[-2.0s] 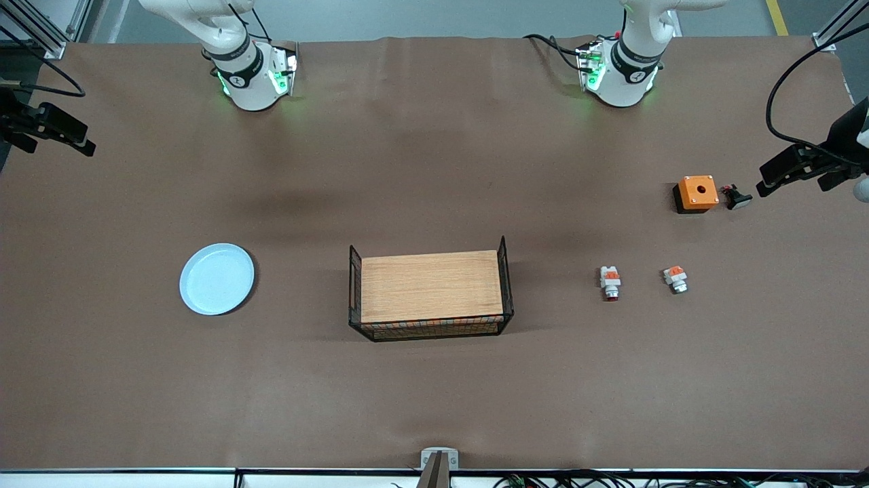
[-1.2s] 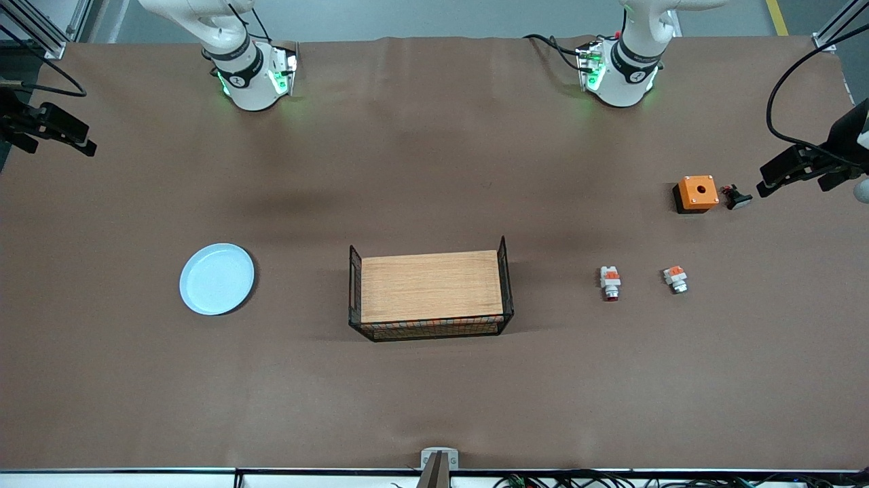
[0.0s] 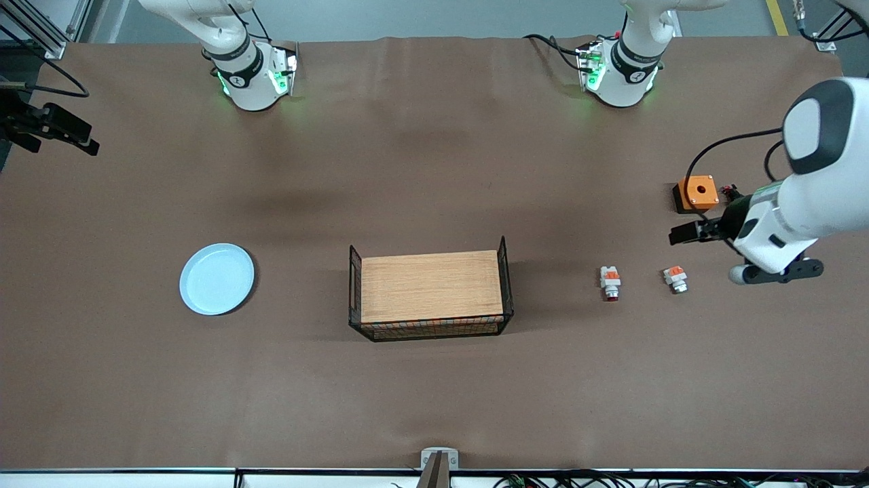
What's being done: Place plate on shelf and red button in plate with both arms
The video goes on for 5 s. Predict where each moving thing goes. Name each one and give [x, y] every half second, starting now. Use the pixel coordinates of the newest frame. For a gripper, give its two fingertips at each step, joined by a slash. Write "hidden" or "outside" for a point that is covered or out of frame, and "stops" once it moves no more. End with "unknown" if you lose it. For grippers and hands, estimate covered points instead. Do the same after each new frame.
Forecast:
light blue plate: [217, 279] [217, 279] [217, 279] [217, 279] [217, 279] [217, 279] [217, 279] [220, 279] [214, 279] [218, 260] [236, 229]
robot's left gripper: [673, 240]/[716, 235] [648, 263]/[688, 258] [613, 272]/[649, 266] [605, 275]/[640, 270] [598, 277]/[633, 275] [597, 285]/[632, 284] [593, 287]/[628, 286] [593, 288]/[623, 287] [596, 288]/[618, 287] [599, 288]/[614, 288] [602, 292]/[617, 290]
robot's right gripper: [42, 148]/[95, 151] [74, 197]/[122, 201] [100, 242]/[142, 248] [131, 273]/[169, 276] [152, 279]/[186, 281] [162, 279]/[194, 279] [169, 277]/[196, 277] [183, 277]/[191, 277] [182, 274]/[183, 274] [153, 240]/[154, 241] [183, 192]/[183, 193]

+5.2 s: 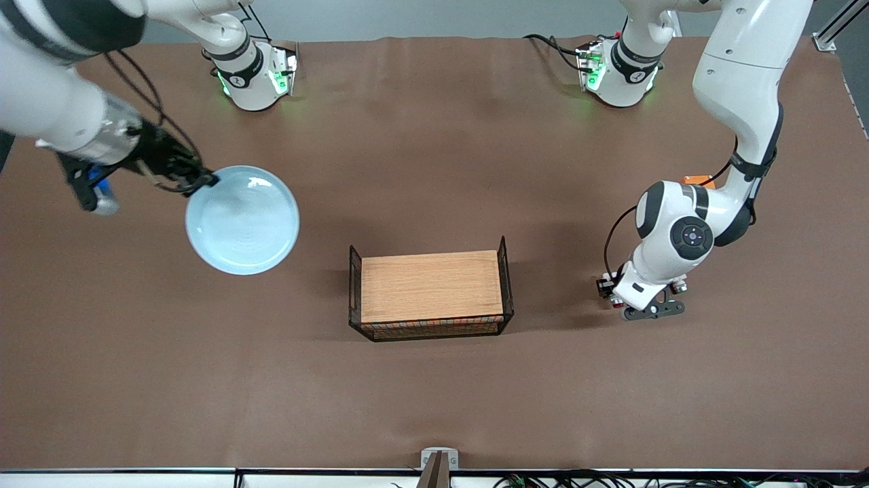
light blue plate: [242, 220] [335, 209] [394, 232] [415, 266] [420, 276] stops
red push button with white body: [612, 290] [623, 297] [630, 301] [630, 304] [623, 305] [618, 304] [618, 301] [602, 292] [564, 277] [526, 262] [491, 256]
robot's left gripper: [605, 295]/[620, 293] [616, 304]/[631, 299] [624, 311]/[638, 303] [626, 319]/[638, 307] [622, 321]/[631, 307] [617, 321]/[625, 306] [619, 320]/[627, 305] [618, 307]/[627, 292] [587, 291]/[593, 274] [539, 276]/[543, 257] [487, 270]/[491, 252]
robot's right gripper: [214, 180]/[214, 181] [325, 162]/[325, 163] [393, 186]/[393, 187] [419, 221]/[419, 222] [425, 235]/[425, 236] [429, 238]/[429, 239] [428, 238]/[428, 244] [428, 228]/[423, 260] [404, 221]/[406, 261] [338, 213]/[361, 252] [216, 205]/[255, 232]

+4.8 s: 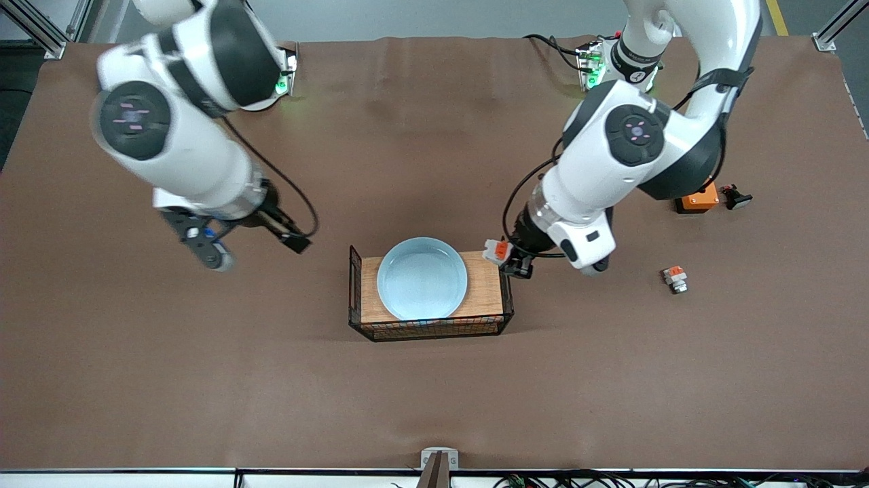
red push button with white body: [504, 253] [473, 259] [442, 265] [429, 269] [425, 271] [425, 275] [428, 281] stops
robot's left gripper: [505, 269]/[509, 251] [470, 276]/[473, 258] [442, 278]/[445, 260] [428, 283]/[432, 266] [424, 284]/[428, 267] [424, 287]/[428, 271] [426, 292]/[430, 275] [422, 302]/[430, 264] [467, 298]/[474, 256] [535, 265]/[564, 233] [610, 234]/[648, 214]
robot's right gripper: [271, 208]/[304, 242] [129, 202]/[176, 218] [61, 208]/[113, 214] [59, 209]/[111, 214] [58, 209]/[112, 214] [52, 210]/[107, 215] [39, 194]/[95, 200] [30, 173]/[88, 179] [25, 157]/[82, 163] [34, 142]/[89, 147] [34, 147]/[89, 151]

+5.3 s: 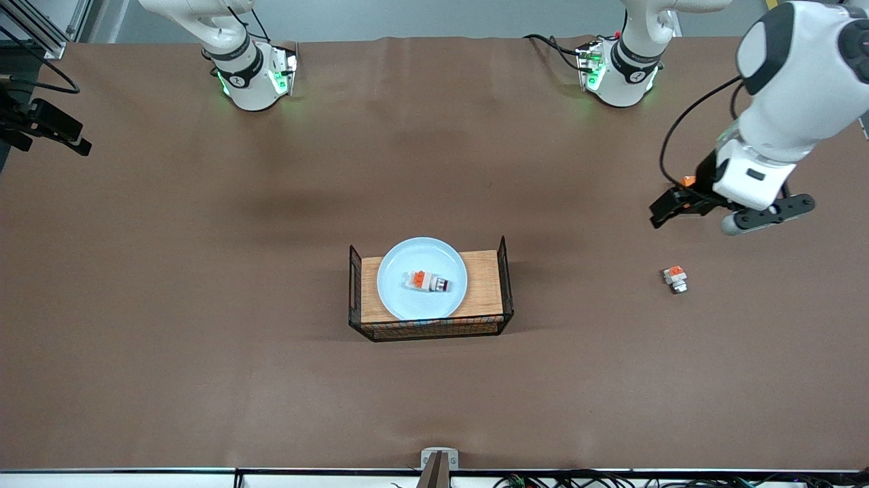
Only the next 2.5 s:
robot's left gripper: [658, 224]/[700, 212] [716, 209]/[763, 204] [748, 204]/[800, 199] [759, 209]/[814, 205] [745, 216]/[800, 213] [750, 212]/[805, 209]
robot's right gripper: [32, 147]/[87, 151] [33, 149]/[88, 153] [31, 141]/[85, 145] [22, 137]/[78, 139] stops

